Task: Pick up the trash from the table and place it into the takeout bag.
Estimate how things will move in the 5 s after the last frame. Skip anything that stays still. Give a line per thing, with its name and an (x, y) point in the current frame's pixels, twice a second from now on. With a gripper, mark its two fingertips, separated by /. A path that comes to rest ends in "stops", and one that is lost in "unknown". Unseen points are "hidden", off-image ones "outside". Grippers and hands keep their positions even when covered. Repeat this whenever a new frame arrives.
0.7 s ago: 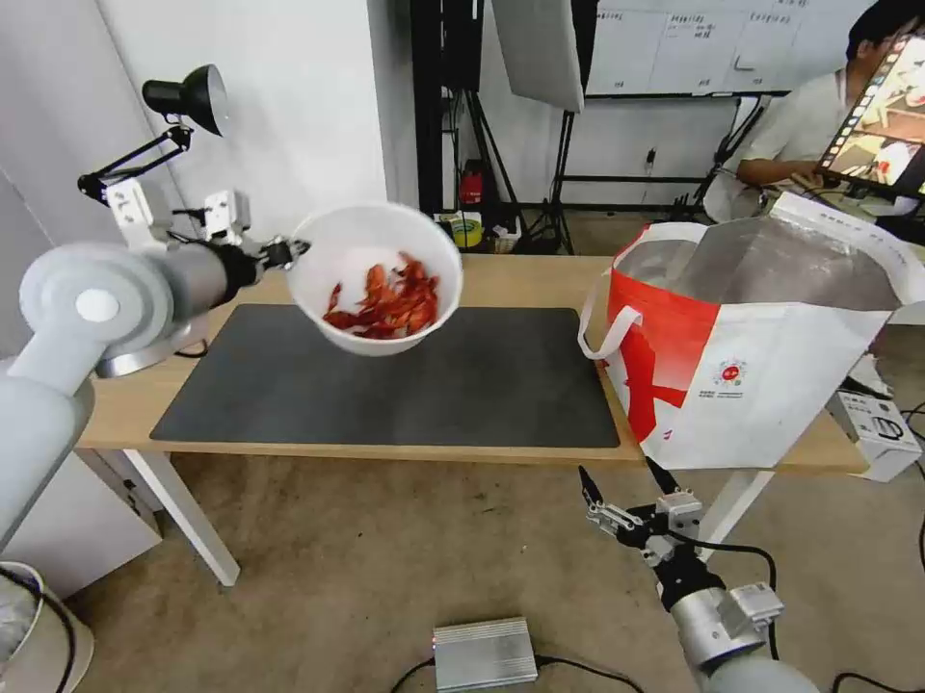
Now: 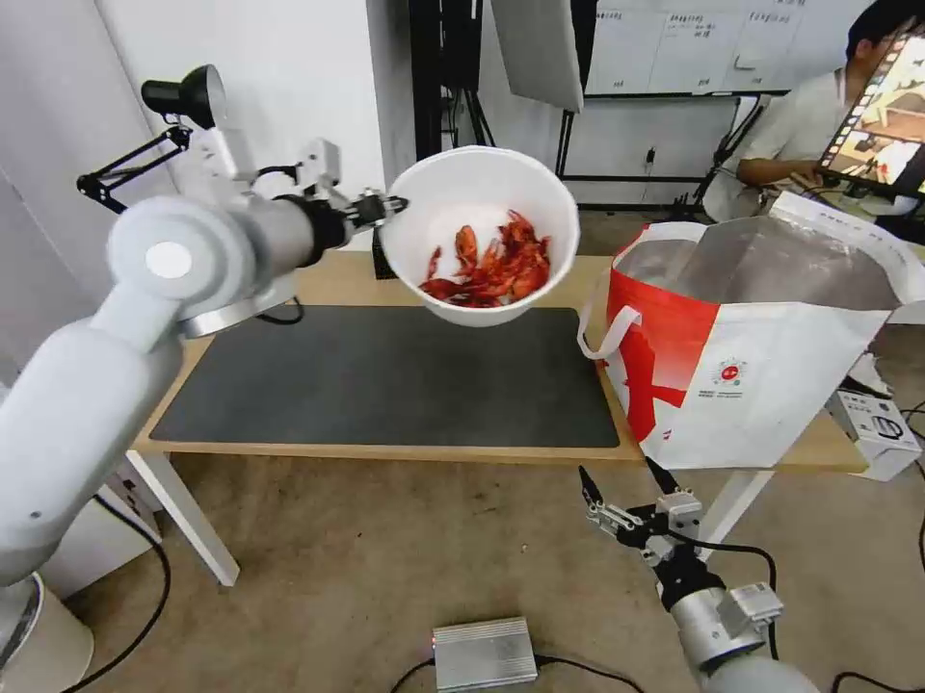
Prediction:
white bowl with crayfish shells: (478, 235) (557, 203) (631, 178) (678, 185) (684, 206) (692, 220) (698, 231) hidden hidden hidden hidden
red and white takeout bag: (746, 326) (746, 326) (746, 326) (746, 326) (744, 326) (743, 326) (741, 325) (734, 322) (727, 318) (723, 315) (730, 319)
robot's left gripper: (420, 200)/(420, 200) (490, 156)/(491, 156) (558, 136)/(558, 136) (588, 153)/(588, 153) (619, 161)/(620, 161) (629, 173)/(630, 173) (636, 186)/(636, 186) (642, 188)/(656, 187) (625, 178)/(686, 176) (605, 177)/(687, 175) (502, 217)/(572, 215)

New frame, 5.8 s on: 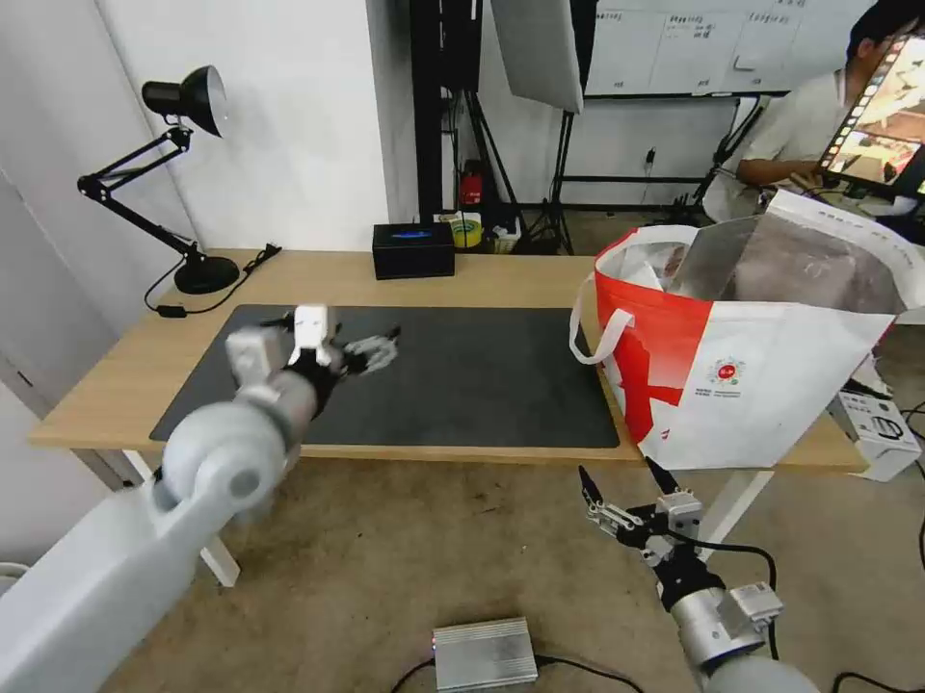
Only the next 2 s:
robot's left gripper: (341, 326)/(403, 327) (275, 374)/(339, 373) (240, 413)/(307, 413) (236, 426)/(303, 425) (236, 425)/(303, 425)

